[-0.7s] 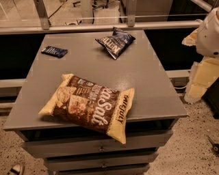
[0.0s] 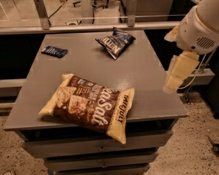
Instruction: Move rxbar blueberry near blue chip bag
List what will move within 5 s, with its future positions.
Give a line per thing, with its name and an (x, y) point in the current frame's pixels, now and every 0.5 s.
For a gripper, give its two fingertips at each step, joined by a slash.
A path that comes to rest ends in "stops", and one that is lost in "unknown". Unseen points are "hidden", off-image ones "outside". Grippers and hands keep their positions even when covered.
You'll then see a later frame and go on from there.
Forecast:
small dark blue RXBAR blueberry bar: (54, 52) (54, 52) (54, 52) (54, 52) (54, 52) (54, 52) (54, 52) (54, 52) (53, 51) (51, 49) (51, 45)
robot gripper with yellow fingers: (168, 92)/(165, 38) (125, 74)/(128, 25) (100, 68)/(106, 22) (82, 68)/(91, 24) (65, 67)/(76, 26) (53, 64)/(66, 33) (48, 61)/(61, 38) (47, 59)/(58, 42) (48, 57)/(55, 45) (50, 53)/(53, 46) (50, 49)/(53, 41)

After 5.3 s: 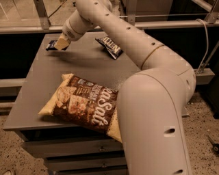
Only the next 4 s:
small dark blue RXBAR blueberry bar: (57, 45) (81, 44) (114, 43) (132, 49) (134, 55) (124, 57) (121, 59) (120, 60) (120, 60)
robot gripper with yellow fingers: (56, 49)/(60, 41) (80, 47)/(83, 40) (113, 47)/(115, 40) (131, 52)/(132, 45) (135, 59)/(136, 51) (124, 61)/(126, 53) (123, 62)/(129, 50) (125, 64)/(139, 44) (128, 65)/(149, 39)

